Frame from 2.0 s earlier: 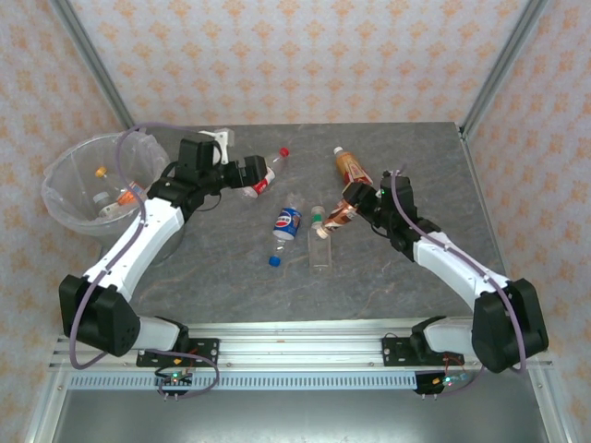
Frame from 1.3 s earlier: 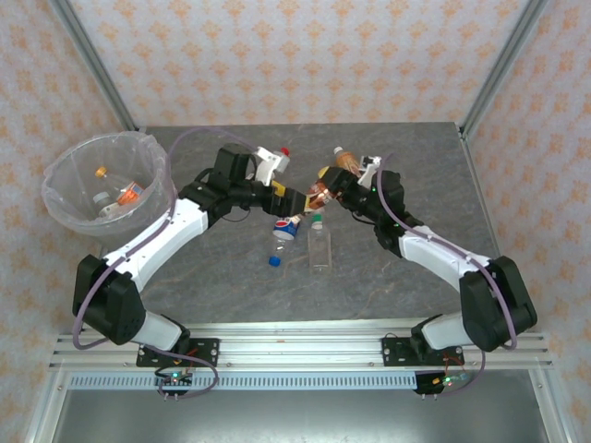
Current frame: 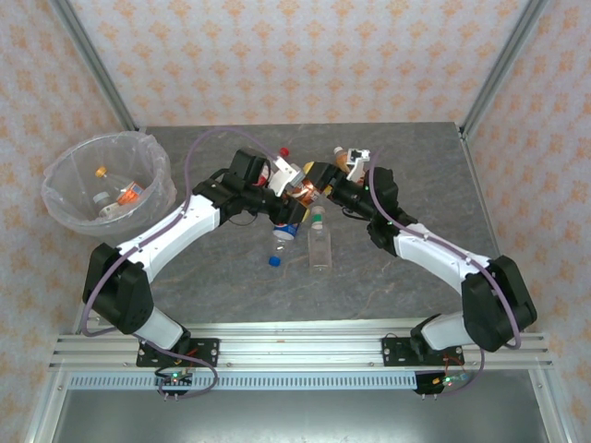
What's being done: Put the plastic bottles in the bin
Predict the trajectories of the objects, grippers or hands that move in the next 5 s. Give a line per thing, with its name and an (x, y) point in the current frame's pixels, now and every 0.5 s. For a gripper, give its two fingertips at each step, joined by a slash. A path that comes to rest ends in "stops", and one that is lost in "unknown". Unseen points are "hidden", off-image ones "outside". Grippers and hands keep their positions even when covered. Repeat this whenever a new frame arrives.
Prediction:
brown coffee bottle: (305, 191) (299, 178) (285, 162) (247, 135) (201, 114) (130, 116) (103, 132) (103, 148) hidden hidden hidden
robot's left gripper: (301, 206)/(308, 212) (295, 198)/(303, 203) (280, 182)/(290, 185) (243, 157)/(256, 157) (200, 134)/(215, 133) (129, 133)/(144, 127) (107, 166)/(120, 158) (122, 182)/(136, 171) (125, 188)/(142, 172) (123, 187)/(143, 167) (115, 184)/(144, 157)
robot's right gripper: (306, 167)/(316, 175) (329, 165)/(344, 177) (344, 166)/(360, 181) (359, 173)/(374, 192) (361, 174)/(377, 196) (355, 177)/(372, 198) (353, 176)/(369, 198) (349, 180)/(366, 201) (348, 180)/(365, 201) (348, 180)/(365, 201) (343, 180)/(362, 201)

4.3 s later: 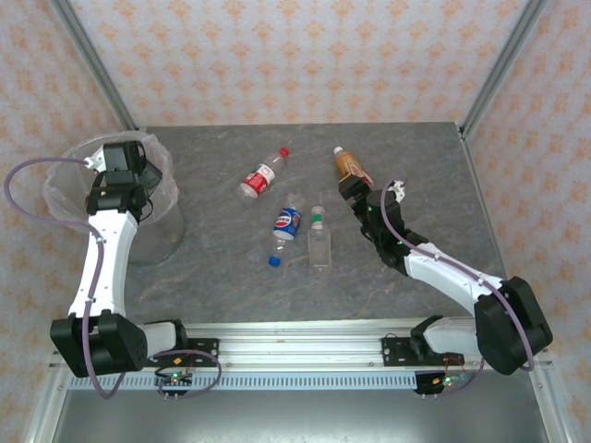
robot's left gripper: (124, 190)/(144, 170) (117, 183)/(141, 161) (126, 177)/(158, 153) (202, 158)/(240, 156) (247, 186)/(282, 190) (262, 211)/(294, 215) (274, 220)/(301, 223) (278, 223)/(302, 226) (280, 224)/(299, 226) (281, 224)/(298, 226) (275, 223)/(293, 225)
robot's right gripper: (348, 180)/(365, 201) (344, 178)/(362, 199) (343, 184)/(363, 204) (344, 184)/(364, 205) (360, 190)/(376, 213) (358, 191)/(375, 214) (358, 191)/(374, 214) (358, 191)/(374, 214) (358, 191)/(374, 214) (358, 192)/(375, 214) (355, 196)/(373, 217)

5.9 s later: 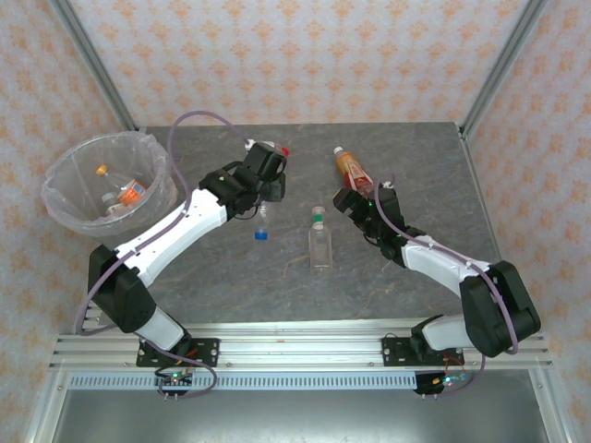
Pepsi bottle with blue cap: (265, 192) (232, 162) (176, 135) (120, 127) (101, 139) (113, 162) (130, 178) (138, 185) (138, 185) (138, 185) hidden
robot's left gripper: (259, 180)/(277, 181) (224, 152)/(244, 151) (165, 127)/(187, 123) (105, 125)/(126, 116) (83, 137)/(100, 123) (94, 160)/(112, 145) (100, 172)/(132, 146) (124, 166)/(155, 142) (151, 160)/(178, 139) (166, 154)/(192, 136) (172, 156)/(197, 138)
robot's right gripper: (340, 196)/(361, 213) (339, 195)/(361, 212) (340, 190)/(361, 206) (338, 189)/(360, 203) (340, 189)/(362, 203) (342, 188)/(364, 202) (345, 190)/(368, 204) (335, 202)/(361, 214) (321, 200)/(345, 208) (307, 218)/(334, 221) (307, 228)/(332, 229)

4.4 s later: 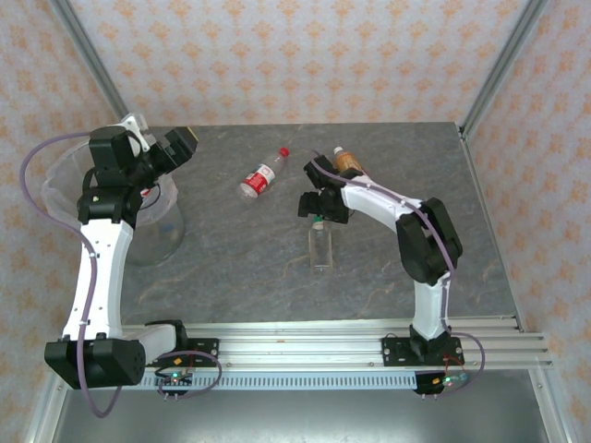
clear square bottle with green neck: (320, 241) (321, 240) (321, 240) (323, 233) (323, 224) (321, 214) (320, 203) (319, 200) (317, 201) (313, 199) (304, 190)
robot's left gripper: (164, 154)/(190, 136) (171, 156)/(196, 138) (174, 157)/(198, 138) (199, 157)/(225, 142) (235, 161)/(264, 156) (273, 182)/(301, 193) (294, 197)/(317, 214) (305, 199)/(322, 214) (311, 202)/(323, 212) (312, 202)/(324, 212) (304, 194)/(317, 203)
robot's right gripper: (307, 213)/(333, 217) (307, 227)/(333, 227) (313, 229)/(329, 229) (313, 216)/(330, 217) (317, 202)/(334, 206) (318, 190)/(332, 197) (323, 178)/(336, 187) (321, 172)/(332, 182) (318, 174)/(329, 183) (324, 175)/(341, 191) (354, 176)/(371, 196)

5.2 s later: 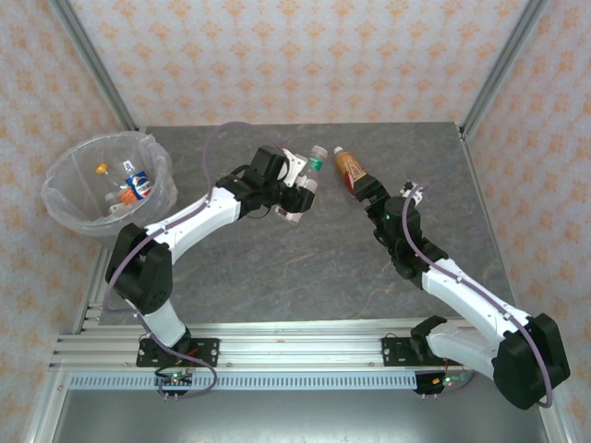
clear square bottle with green neck: (301, 186) (285, 171) (258, 153) (210, 129) (124, 119) (66, 142) (59, 157) hidden hidden hidden (97, 194)
robot's left gripper: (297, 190)/(311, 198) (279, 174)/(295, 181) (253, 159)/(271, 165) (201, 127)/(224, 130) (123, 125)/(147, 121) (53, 161)/(73, 149) (52, 173)/(70, 160) (45, 171)/(78, 147) (80, 156)/(116, 133) (99, 161)/(134, 137) (111, 163)/(144, 138)
robot's right gripper: (363, 179)/(379, 200) (368, 186)/(382, 209) (362, 190)/(379, 213) (354, 187)/(372, 208) (350, 187)/(369, 208) (347, 182)/(366, 204) (339, 181)/(359, 202) (339, 183)/(359, 204) (339, 181)/(362, 200) (350, 179)/(380, 186) (348, 186)/(377, 182)

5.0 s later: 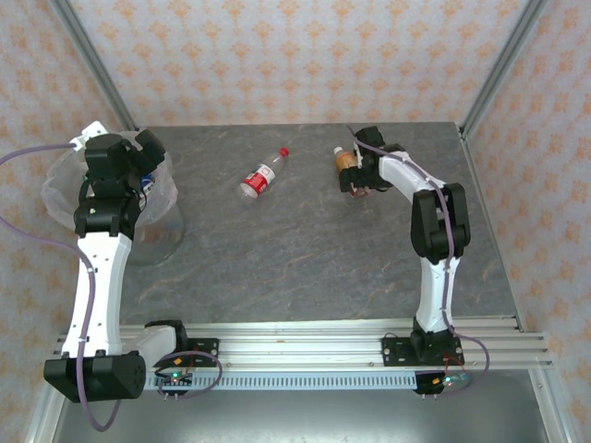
tea bottle with gold and red label: (351, 174) (351, 174) (352, 174) (354, 173) (349, 169) (330, 167) (313, 170) (301, 172) (296, 171) (291, 170) (284, 170)
robot's left gripper: (111, 163)/(144, 138) (115, 165)/(148, 142) (117, 166)/(150, 143) (123, 166)/(156, 144) (167, 155)/(195, 139) (220, 157)/(246, 147) (269, 158)/(293, 152) (280, 160)/(306, 153) (289, 158)/(313, 153) (285, 158)/(308, 154) (288, 157)/(306, 154)
robot's right gripper: (348, 186)/(377, 182) (345, 192)/(372, 186) (344, 192)/(365, 188) (350, 194)/(367, 192) (342, 188)/(360, 186) (319, 190)/(337, 188) (302, 195)/(319, 191) (290, 197)/(307, 193) (287, 193)/(303, 188) stops

